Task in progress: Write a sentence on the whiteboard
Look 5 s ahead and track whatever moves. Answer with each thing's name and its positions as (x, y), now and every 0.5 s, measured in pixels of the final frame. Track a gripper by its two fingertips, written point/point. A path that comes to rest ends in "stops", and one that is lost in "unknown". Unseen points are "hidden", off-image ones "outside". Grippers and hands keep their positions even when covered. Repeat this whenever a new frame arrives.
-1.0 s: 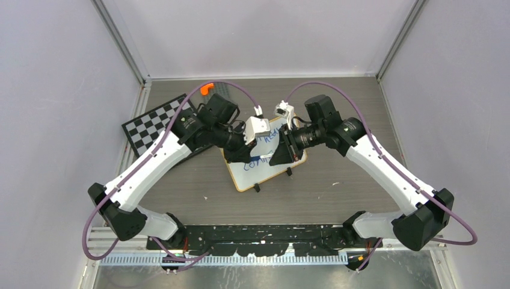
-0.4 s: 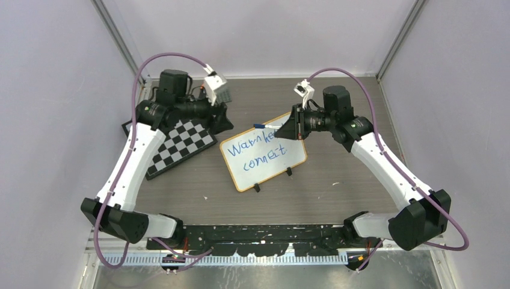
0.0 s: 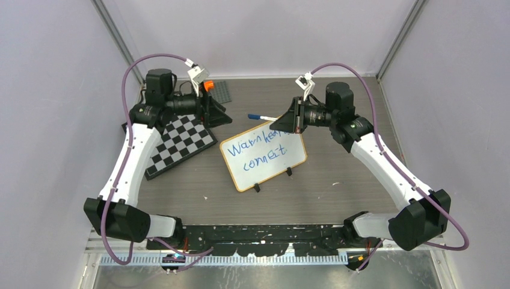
white marker with blue cap: (267, 118) (261, 120) (260, 122) (262, 126) (265, 130) (264, 134) (263, 138) (264, 143) (267, 149) (269, 154) (270, 160)
robot's left gripper: (226, 110)/(233, 119) (234, 114)/(237, 123) (244, 121)/(245, 126) (248, 127)/(248, 128) (252, 133)/(252, 134) (253, 136)/(253, 137) (255, 142)/(255, 143) (257, 145)/(257, 146) (257, 150)/(257, 151) (258, 155)/(258, 156) (261, 158)/(261, 159)
robot's right gripper: (271, 127)/(272, 126) (266, 128)/(266, 128) (264, 131)/(264, 131) (263, 134)/(264, 134) (263, 139)/(263, 139) (263, 143)/(263, 143) (260, 149)/(261, 148) (264, 154)/(267, 148) (281, 159)/(289, 142) (279, 169)/(283, 147) (279, 162)/(280, 160)

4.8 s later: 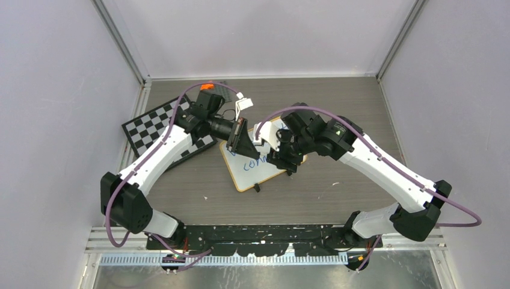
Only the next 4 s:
white marker with blue cap: (269, 157) (272, 163) (273, 167) (286, 151) (322, 137) (351, 145) (353, 150) stops
robot's left gripper: (259, 156)/(259, 157) (264, 160)/(264, 161) (264, 167)/(265, 168) (243, 138)/(248, 146) (222, 122)/(234, 127) (215, 124)/(229, 129) (213, 129)/(226, 134) (193, 126)/(208, 126) (154, 125)/(171, 121)
robot's right gripper: (278, 167)/(280, 151) (281, 165)/(281, 162) (283, 175)/(283, 172) (292, 168)/(293, 165) (331, 147)/(333, 147) (353, 159)/(355, 158) (353, 159)/(359, 159) (349, 153)/(365, 152) (356, 108)/(376, 109)

